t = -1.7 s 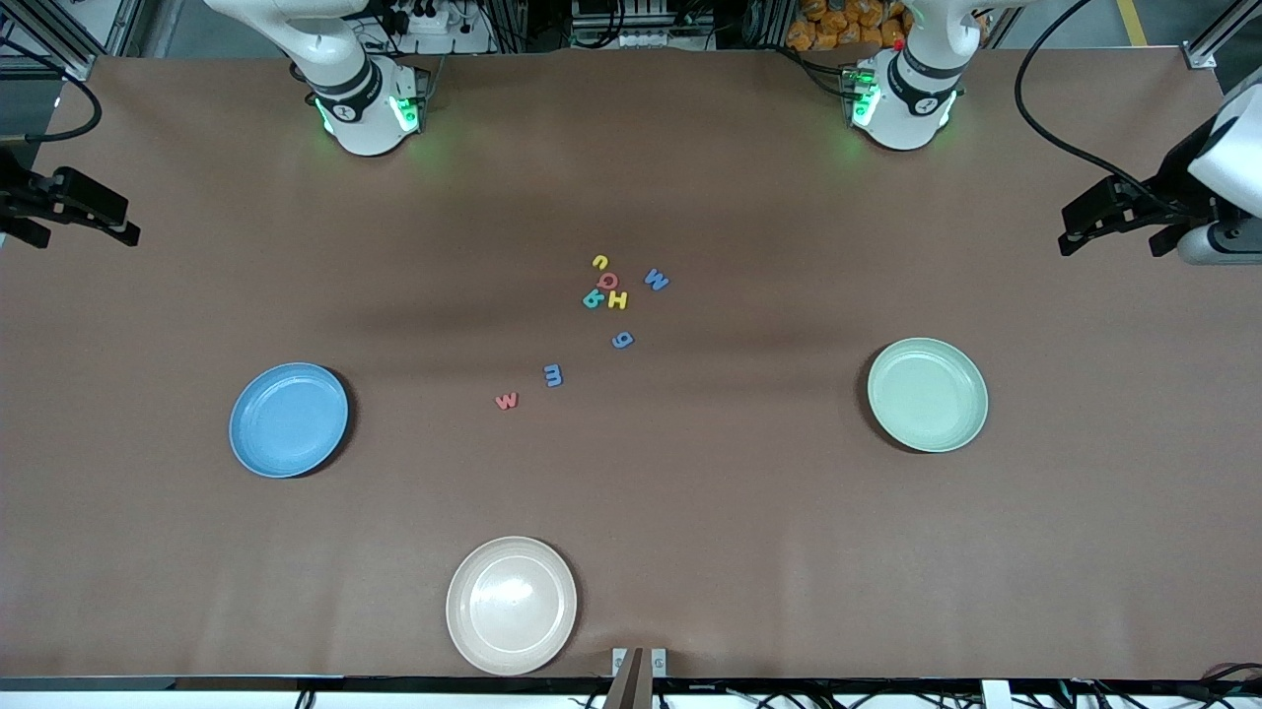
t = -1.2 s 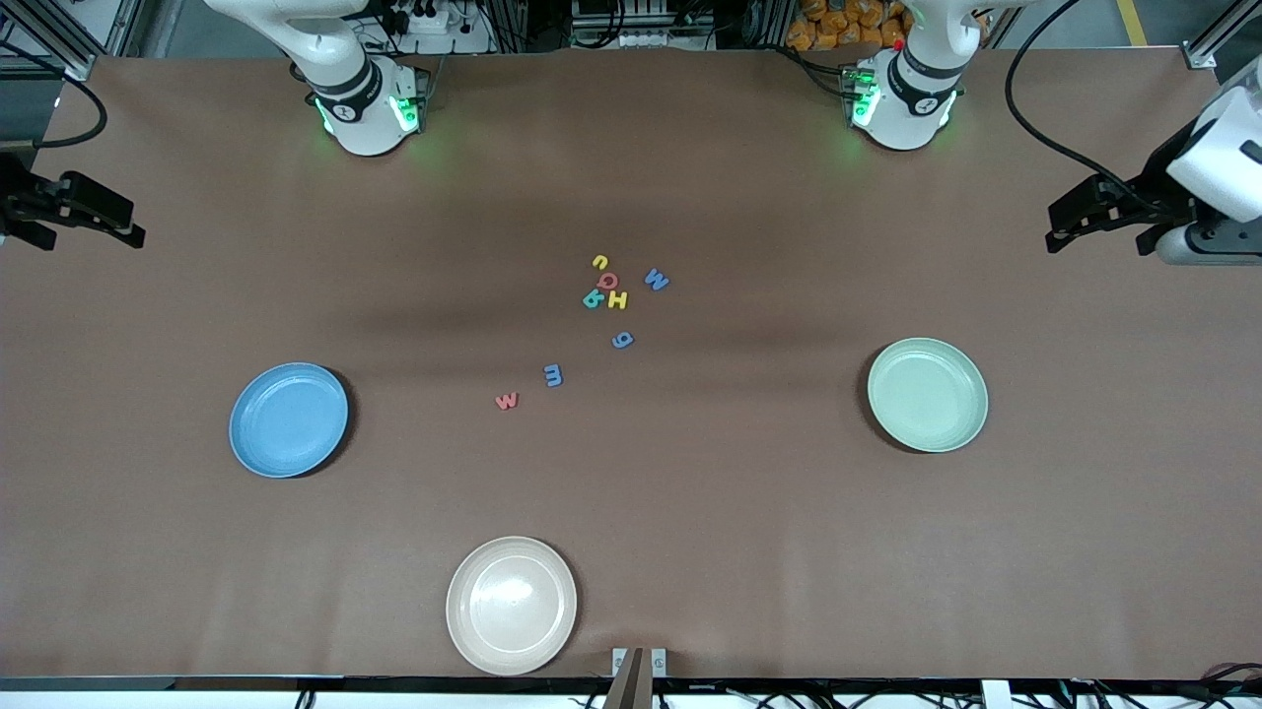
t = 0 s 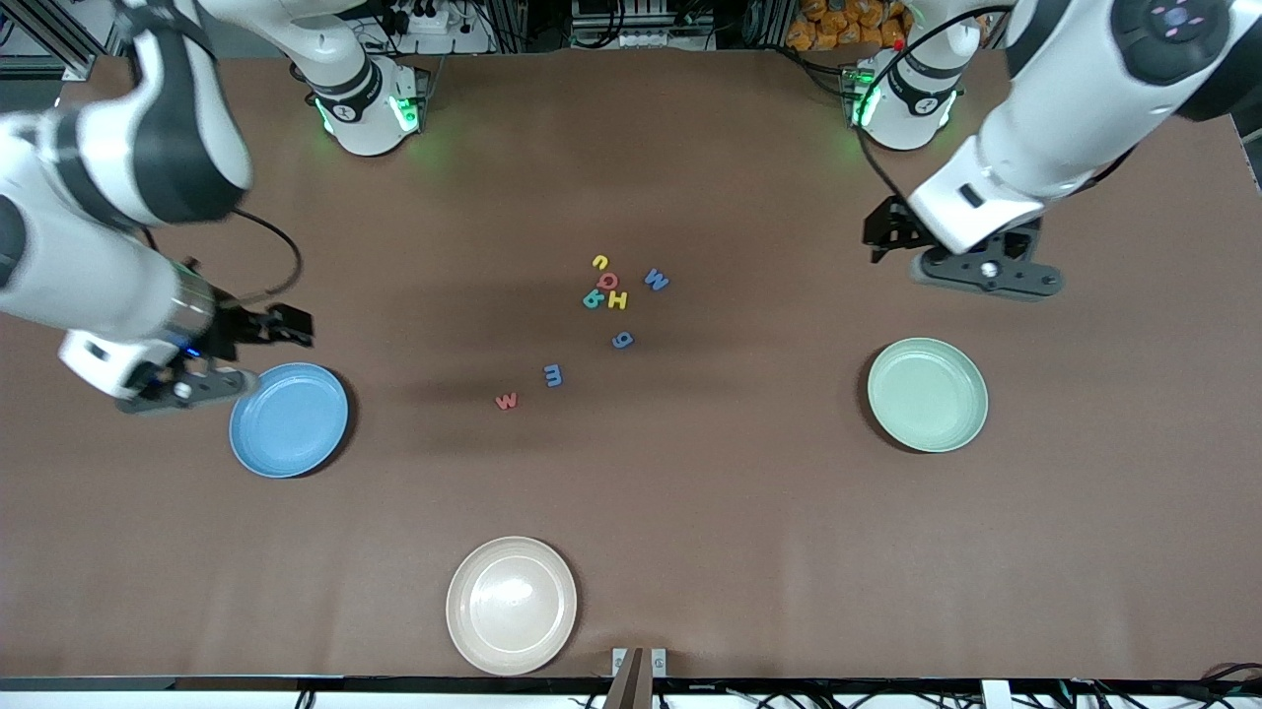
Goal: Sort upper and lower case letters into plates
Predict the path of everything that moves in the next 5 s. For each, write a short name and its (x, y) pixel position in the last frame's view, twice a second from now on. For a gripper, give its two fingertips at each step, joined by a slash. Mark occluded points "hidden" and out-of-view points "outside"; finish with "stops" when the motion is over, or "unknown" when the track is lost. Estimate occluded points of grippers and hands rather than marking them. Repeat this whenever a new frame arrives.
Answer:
robot's left gripper: (873, 258)/(948, 271) (807, 258)/(878, 272) (767, 259)/(836, 273) (747, 263)/(814, 276) (739, 266)/(805, 280) (738, 270)/(803, 283) (734, 274)/(798, 288) (726, 277)/(790, 291) (710, 275)/(773, 286) (696, 272)/(757, 283) (674, 274)/(732, 283)
robot's right gripper: (242, 355)/(311, 342) (383, 388)/(441, 374) (428, 412)/(482, 398) (459, 415)/(509, 399) (475, 410)/(523, 394) (475, 409)/(523, 394) (480, 409)/(520, 396) (492, 408)/(511, 402) (480, 415)/(501, 409) (444, 421)/(465, 416) (349, 431)/(371, 425)

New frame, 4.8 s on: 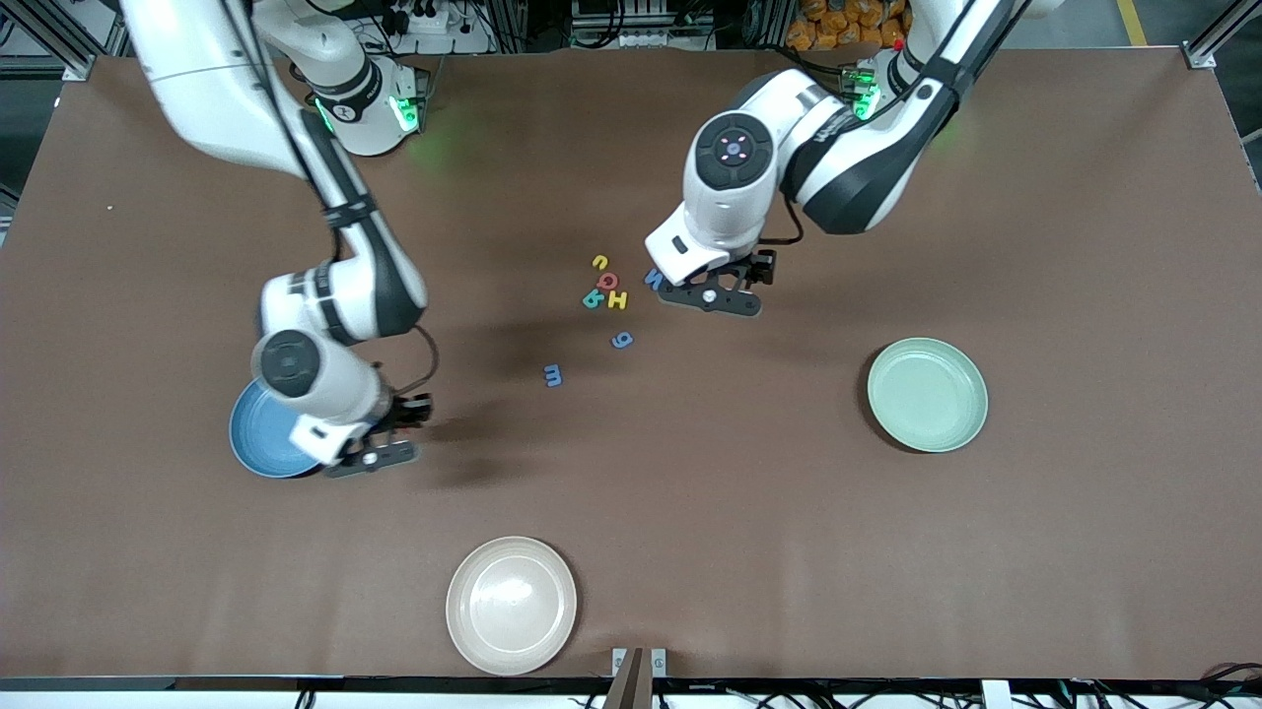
robot's left gripper: (683, 272)/(743, 283) (656, 270)/(712, 280) (637, 267)/(688, 278) (632, 273)/(678, 288) (631, 280)/(674, 294) (634, 280)/(675, 294) (638, 276)/(677, 290) (638, 277)/(673, 289) (645, 281)/(665, 288) (649, 286)/(668, 292) (683, 307)/(704, 309)
robot's right gripper: (392, 427)/(414, 422) (323, 428)/(345, 422) (270, 423)/(292, 416) (250, 421)/(301, 406) (251, 420)/(304, 403) (253, 419)/(306, 402) (253, 419)/(306, 402) (253, 419)/(306, 402) (253, 419)/(306, 402) (254, 419)/(307, 402) (276, 421)/(328, 404)

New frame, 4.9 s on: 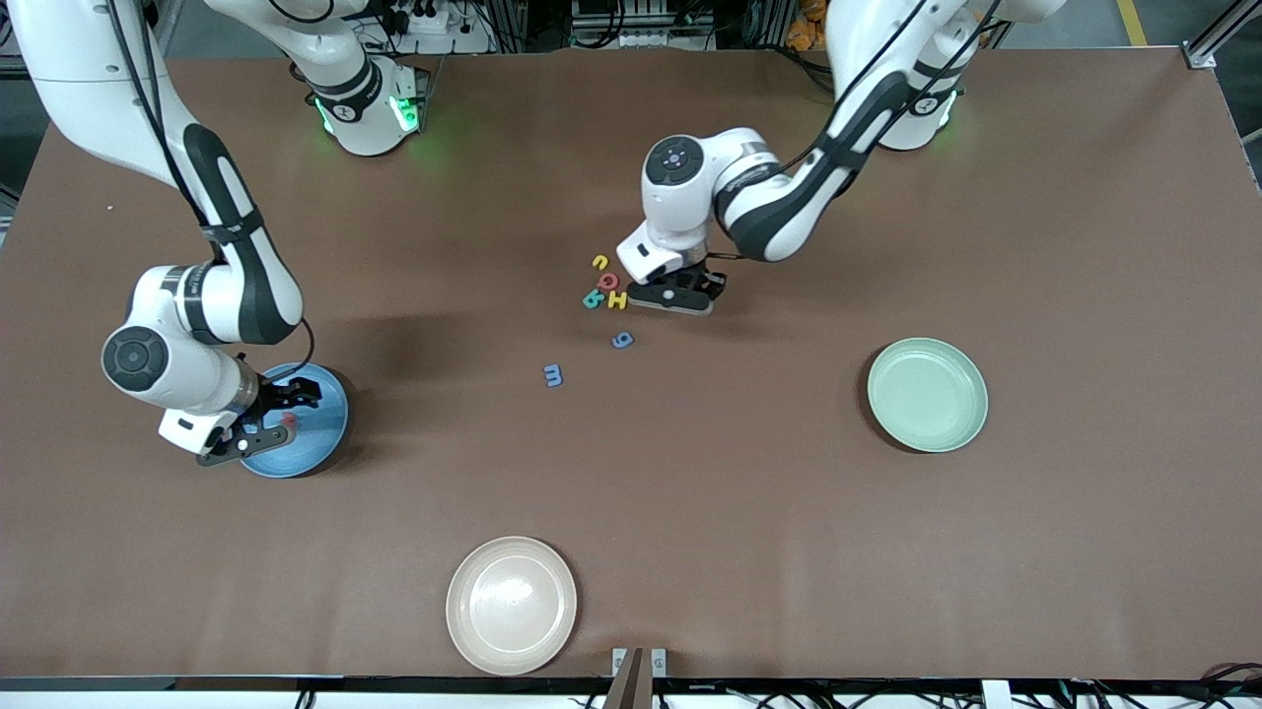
robot's left gripper: (671, 302)/(691, 306) (746, 317)/(770, 316) (834, 345)/(858, 342) (886, 355)/(909, 350) (916, 361)/(939, 357) (905, 370)/(926, 366) (895, 378)/(940, 371) (885, 376)/(940, 370) (855, 365)/(913, 355) (767, 340)/(822, 322) (681, 312)/(732, 293)
robot's right gripper: (260, 420)/(312, 403) (339, 422)/(390, 401) (429, 405)/(480, 386) (479, 404)/(529, 387) (518, 387)/(567, 373) (528, 379)/(576, 367) (530, 378)/(574, 368) (549, 376)/(563, 373) (482, 409)/(498, 405) (360, 434)/(377, 432) (273, 428)/(289, 427)

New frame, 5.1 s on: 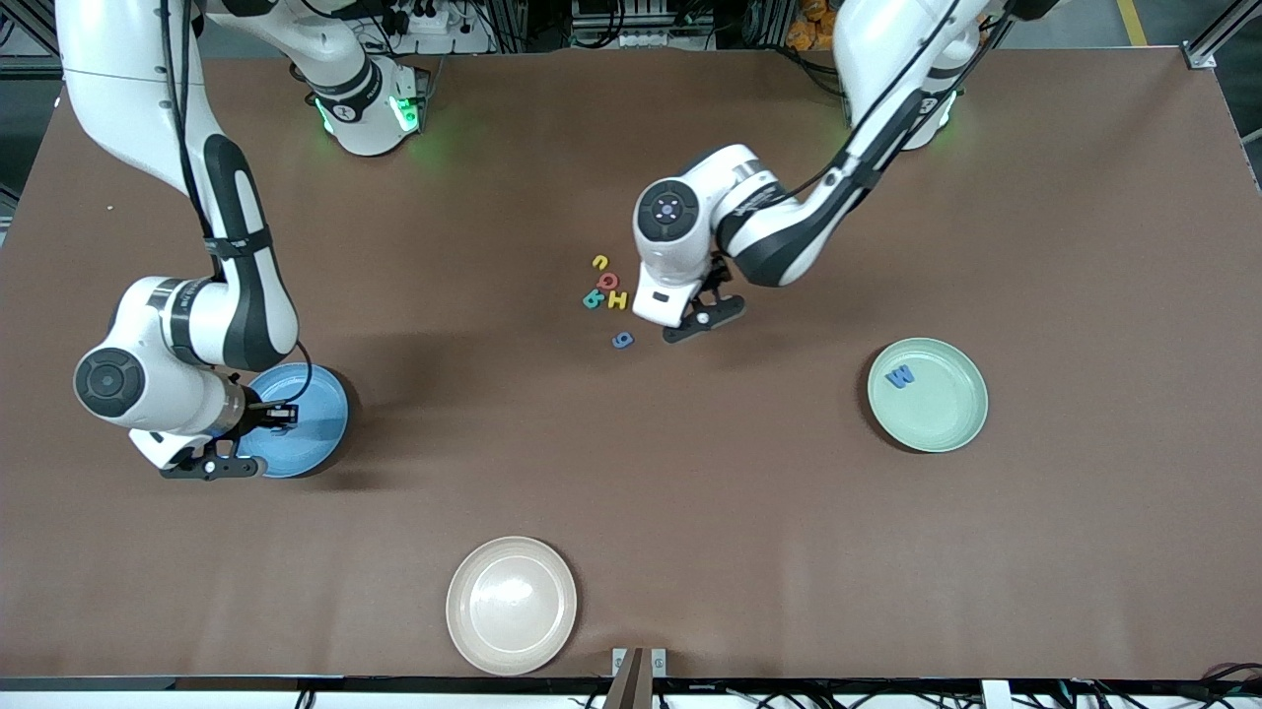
yellow capital letter H: (617, 299) hidden hidden hidden hidden hidden hidden hidden (618, 303) (627, 313) (641, 328)
robot's left gripper: (659, 312)/(707, 289) (625, 307)/(658, 272) (616, 314)/(636, 271) (608, 315)/(624, 273) (609, 318)/(625, 276) (610, 319)/(628, 278) (609, 318)/(625, 281) (608, 316)/(621, 286) (610, 311)/(617, 297) (613, 320)/(622, 306) (630, 332)/(642, 319)
robot's right gripper: (273, 423)/(289, 422) (265, 419)/(309, 416) (260, 421)/(316, 415) (259, 423)/(315, 416) (260, 423)/(315, 416) (260, 423)/(315, 417) (260, 423)/(315, 417) (261, 423)/(316, 416) (261, 423)/(316, 416) (266, 424)/(321, 416) (329, 428)/(385, 422)

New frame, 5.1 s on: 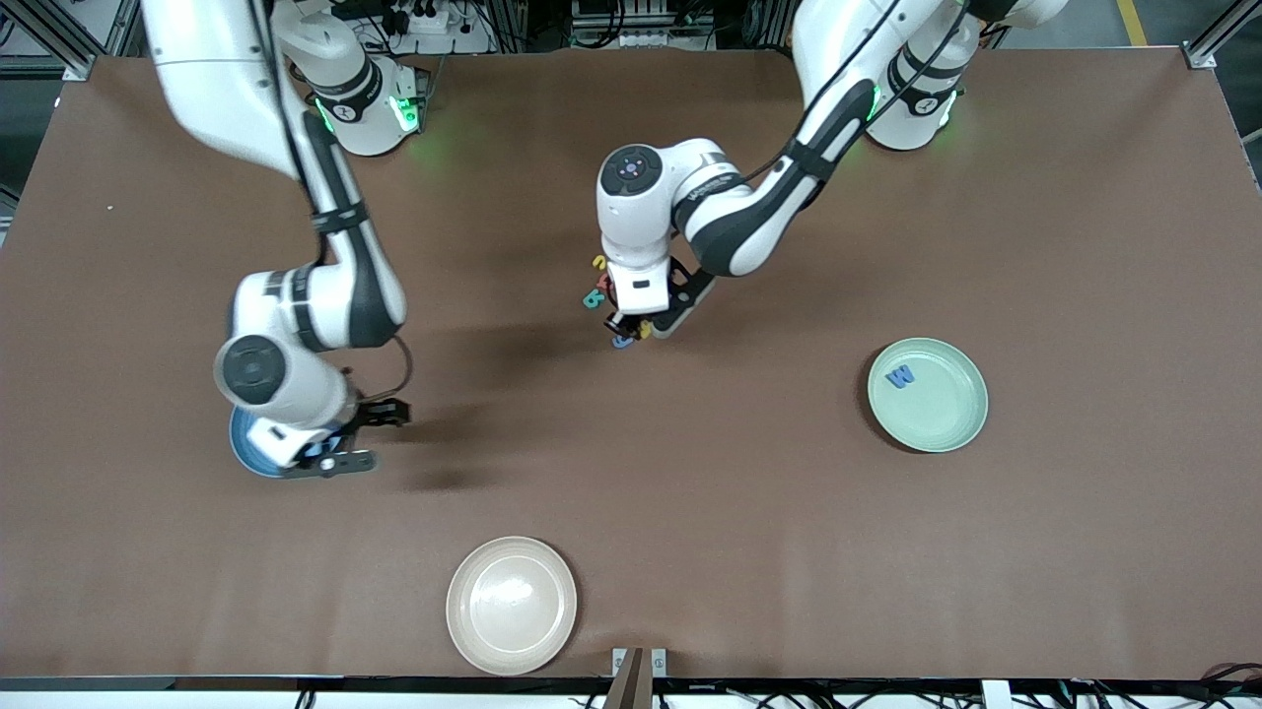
yellow capital letter H: (643, 329) hidden (741, 354) hidden hidden hidden (930, 360) (917, 360) hidden hidden hidden
robot's left gripper: (634, 335)/(646, 322) (677, 348)/(693, 335) (728, 356)/(747, 345) (791, 357)/(811, 347) (856, 360)/(878, 352) (898, 360)/(920, 353) (920, 363)/(940, 357) (907, 368)/(926, 363) (898, 381)/(941, 371) (885, 377)/(941, 368) (851, 363)/(909, 355)
robot's right gripper: (340, 427)/(396, 421) (429, 395)/(486, 393) (520, 324)/(574, 328) (549, 286)/(597, 296) (556, 252)/(602, 266) (565, 251)/(608, 266) (574, 248)/(617, 263) stops

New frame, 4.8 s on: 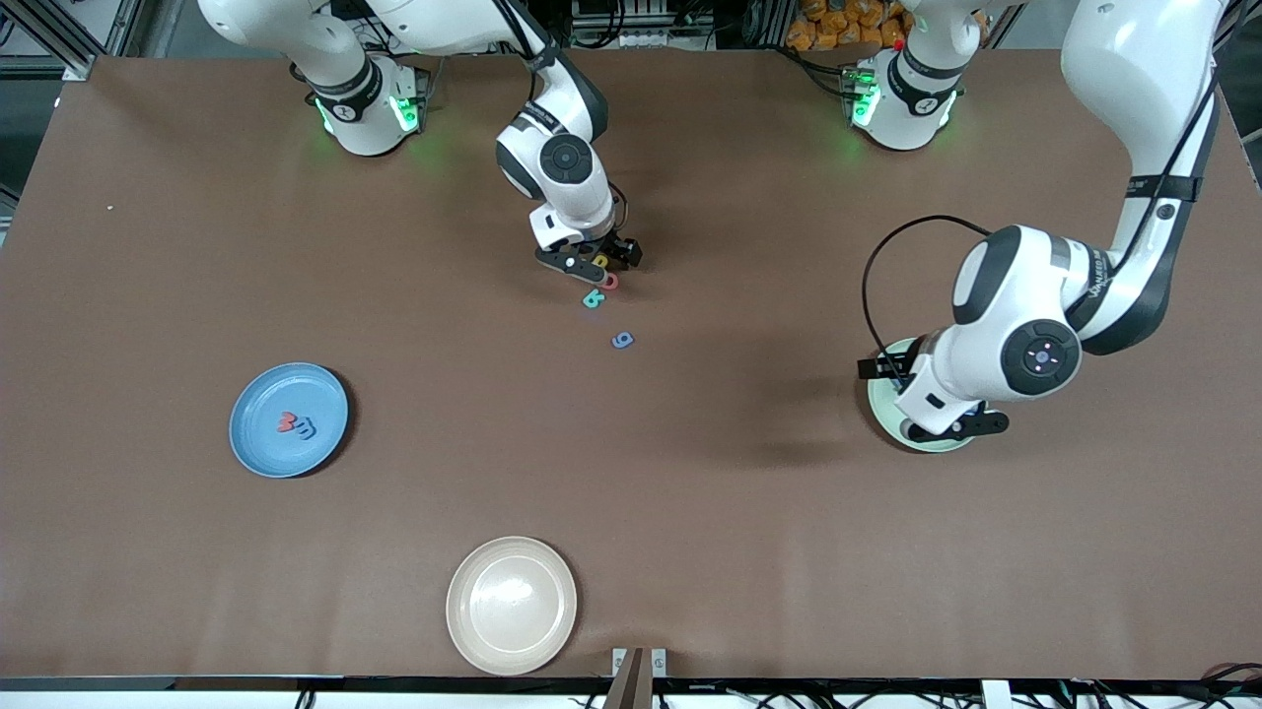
small yellow letter u: (599, 262) (599, 263) (592, 273) (566, 293) (462, 355) (362, 403) (304, 415) stops
robot's left gripper: (870, 369)/(928, 361) (821, 353)/(879, 344) (774, 336)/(833, 326) (727, 322)/(785, 309) (661, 299)/(717, 288) (604, 294)/(657, 299) (590, 271)/(635, 293) (587, 272)/(621, 305) (585, 267)/(615, 301) (591, 267)/(618, 300) (596, 272)/(619, 300)
robot's right gripper: (583, 248)/(626, 263) (590, 251)/(620, 262) (601, 256)/(613, 261) (574, 280)/(586, 285) (482, 339)/(496, 343) (364, 396)/(379, 399) (278, 408)/(293, 409) (255, 393)/(299, 394) (254, 389)/(309, 389) stops

